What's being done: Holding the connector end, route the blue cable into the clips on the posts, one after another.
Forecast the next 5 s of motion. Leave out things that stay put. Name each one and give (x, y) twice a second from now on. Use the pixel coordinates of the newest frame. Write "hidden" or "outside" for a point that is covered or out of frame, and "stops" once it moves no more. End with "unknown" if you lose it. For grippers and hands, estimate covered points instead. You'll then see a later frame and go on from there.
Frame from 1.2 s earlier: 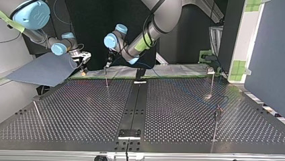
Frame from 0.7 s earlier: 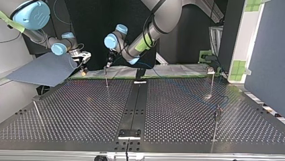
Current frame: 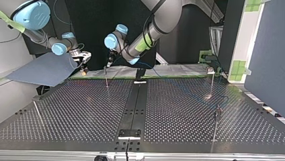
blue cable: (159, 75) (159, 75) (159, 74) (159, 73) (159, 70) (161, 71) (163, 70) (162, 72) (160, 74) (158, 76) (156, 78)
robot's left gripper: (108, 63) (108, 61) (107, 64) (110, 70) (116, 69) (129, 65) (134, 60) (137, 54) (146, 45) (153, 35) (157, 27)
robot's right gripper: (85, 72) (85, 72) (85, 72) (85, 72) (86, 71) (86, 71) (86, 71) (84, 72) (77, 73) (70, 80) (73, 81)

